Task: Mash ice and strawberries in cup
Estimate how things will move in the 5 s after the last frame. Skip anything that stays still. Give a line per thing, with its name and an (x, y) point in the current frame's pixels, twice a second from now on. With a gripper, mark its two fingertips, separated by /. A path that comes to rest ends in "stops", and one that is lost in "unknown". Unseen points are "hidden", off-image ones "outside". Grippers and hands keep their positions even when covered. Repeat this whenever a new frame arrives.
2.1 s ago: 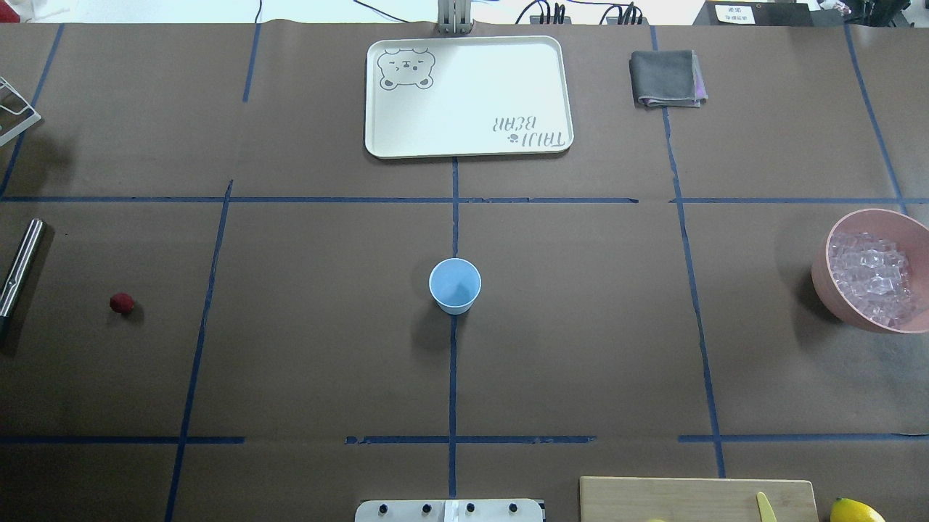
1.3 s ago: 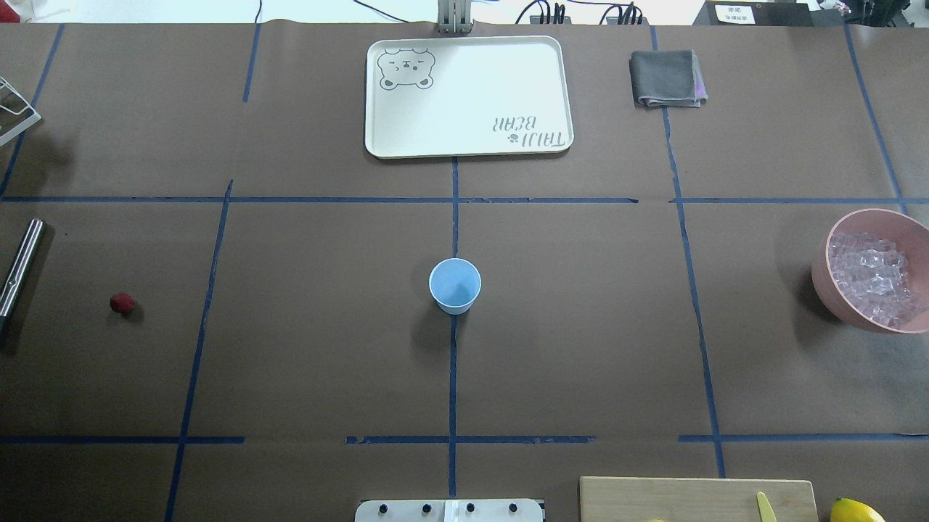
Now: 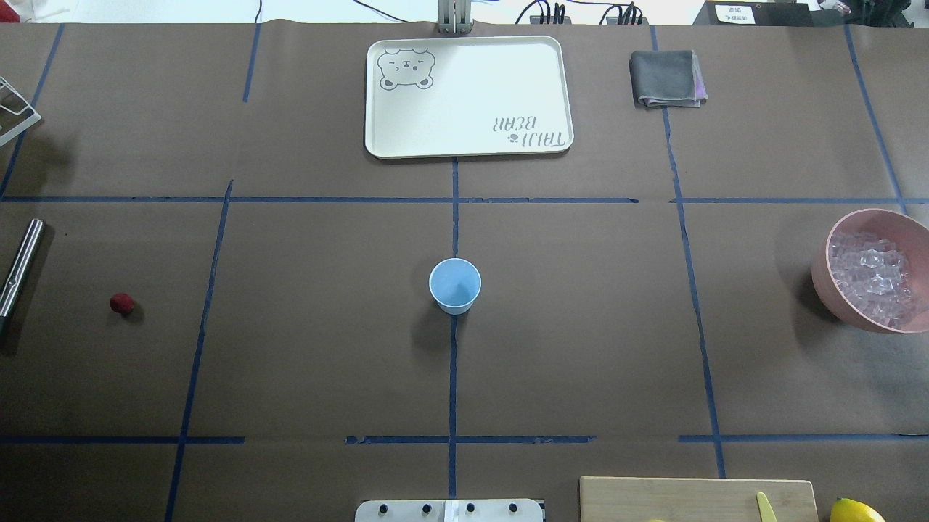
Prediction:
first clear ice cube: (880, 289) (880, 289) (880, 289) (880, 289) (880, 289) (880, 289) (876, 285) (862, 276) (840, 265) (572, 272) (466, 277)
robot's right gripper: outside (890, 258)/outside (856, 274)/(907, 289) (849, 278)/(900, 292) (851, 278)/(898, 291) (851, 280)/(893, 293) (857, 283)/(873, 288) (842, 266)/(858, 270) (734, 253)/(749, 257) (549, 267)/(566, 273) (455, 273)/(471, 280)

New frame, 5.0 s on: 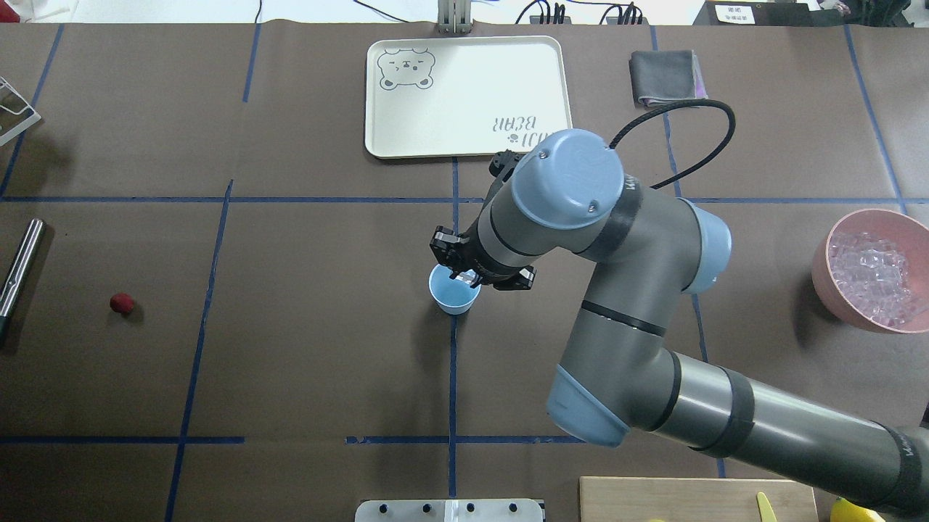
first clear ice cube: (466, 277) (452, 281) (447, 293) stops
robot's right gripper: (455, 273)/(471, 280) (437, 275)/(453, 282) (422, 268)/(470, 290) (514, 257)/(569, 279) (711, 247)/(766, 252) (828, 255)/(884, 254) (855, 250)/(912, 250) (857, 255)/(913, 256) (850, 268)/(905, 269) (850, 275)/(899, 275) (863, 279)/(883, 279)

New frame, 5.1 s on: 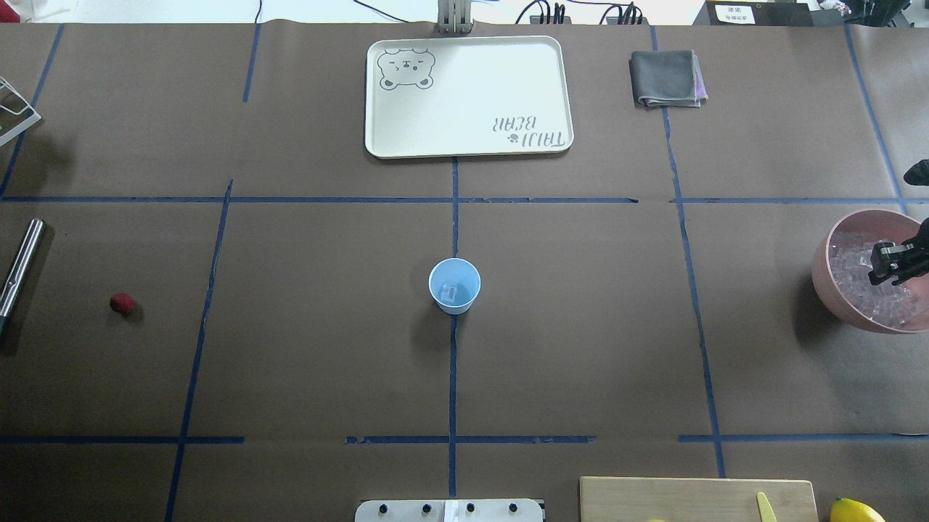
second clear ice cube: (884, 280) (867, 274) (783, 263) (602, 273) (499, 273) (461, 280) (460, 289) stops
robot's right gripper: (865, 279)/(881, 279) (859, 270)/(875, 270) (770, 259)/(786, 261) (568, 273)/(584, 278) (446, 270)/(462, 277) (425, 270)/(446, 280) (417, 265)/(461, 284) (532, 246)/(587, 268) (703, 243)/(762, 248) (816, 240)/(875, 235) (833, 249)/(889, 242)

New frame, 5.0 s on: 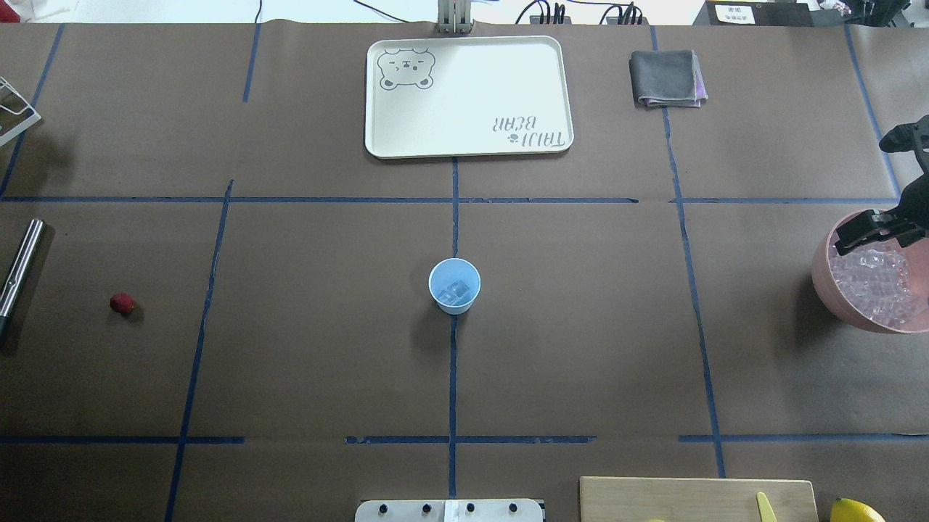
third clear ice cube: (875, 260) (875, 260) (875, 260) (875, 260) (875, 260) (875, 260) (875, 260) (824, 253) (740, 243) (647, 237) (488, 273)
robot's right gripper: (833, 249)/(889, 242) (838, 256)/(892, 249) (840, 256)/(895, 252) (840, 255)/(891, 251) (845, 257)/(880, 254) (847, 258)/(882, 256) (848, 259)/(881, 257) (854, 255)/(870, 254) (824, 217)/(840, 217) (630, 233)/(647, 239) (470, 269)/(486, 277)

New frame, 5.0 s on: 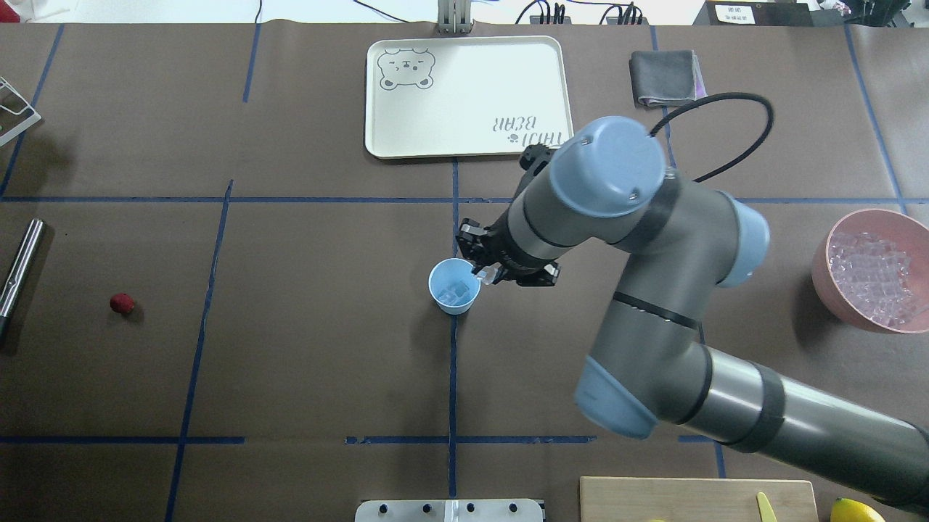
third clear ice cube: (488, 273) (451, 282) (452, 286) (457, 295) stops
robot's left gripper: outside outside outside outside outside (39, 269)/(91, 277) (83, 281)/(133, 287) (88, 288)/(139, 295) (88, 290)/(138, 296) (92, 292)/(139, 298) (98, 295)/(141, 301)
robot's right gripper: (470, 269)/(486, 277) (441, 275)/(457, 283) (443, 279)/(459, 287) (438, 264)/(486, 287) (571, 231)/(629, 258) (726, 219)/(786, 239) (842, 231)/(902, 241) (862, 241)/(921, 247) stops

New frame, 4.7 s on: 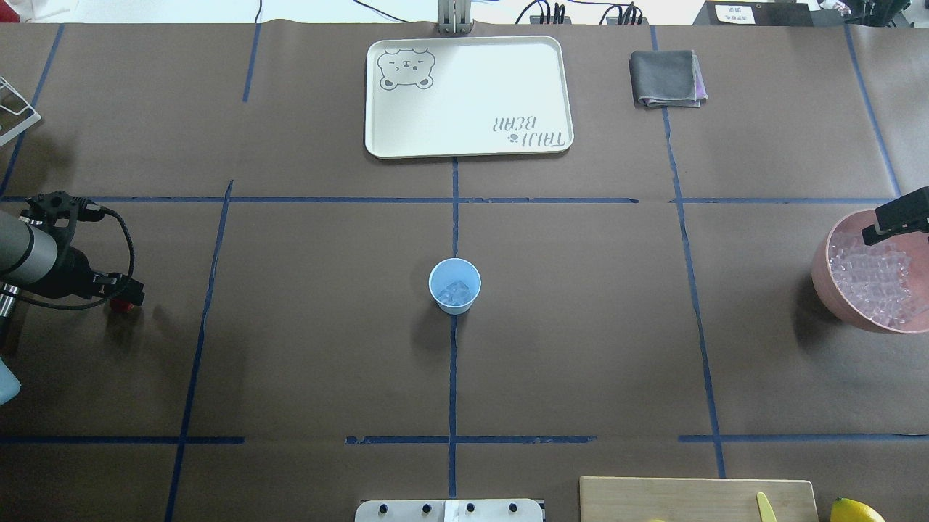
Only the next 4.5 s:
red strawberry: (122, 303) (122, 303) (175, 280) (326, 264) (417, 268) (452, 276) stops
robot's left gripper: (94, 293)/(140, 299) (107, 298)/(137, 302) (160, 279)/(177, 280) (318, 253)/(336, 248) (436, 270)/(455, 263) (447, 277)/(466, 271) (432, 280)/(476, 267) (364, 258)/(412, 246) (190, 233)/(236, 236) (26, 238)/(71, 248)
robot's right gripper: (859, 239)/(918, 244) (859, 239)/(919, 245) (860, 239)/(919, 245) (862, 240)/(922, 246) (869, 237)/(928, 244) (869, 237)/(928, 243) (869, 237)/(928, 244) (875, 238)/outside (901, 241)/outside outside

